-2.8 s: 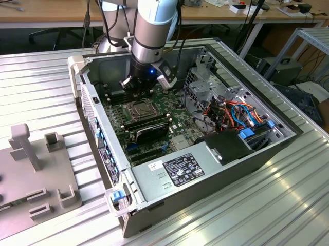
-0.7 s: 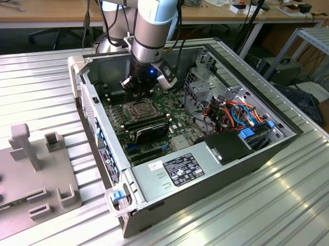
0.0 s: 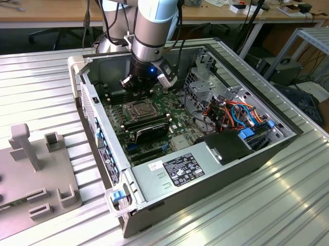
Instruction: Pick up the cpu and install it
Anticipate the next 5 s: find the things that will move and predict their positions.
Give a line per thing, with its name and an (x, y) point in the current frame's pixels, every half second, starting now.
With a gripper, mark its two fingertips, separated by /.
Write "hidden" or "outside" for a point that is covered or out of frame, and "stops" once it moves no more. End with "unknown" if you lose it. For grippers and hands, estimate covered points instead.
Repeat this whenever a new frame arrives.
gripper: (138, 98)/(138, 98) (138, 97)/(137, 97) (137, 97)/(137, 97) (137, 96)/(137, 96) (137, 96)/(137, 96) (137, 96)/(137, 96) (137, 95)/(137, 95) (137, 93)/(137, 93) (138, 93)/(137, 93) (135, 93)/(135, 93) (131, 94)/(131, 94)

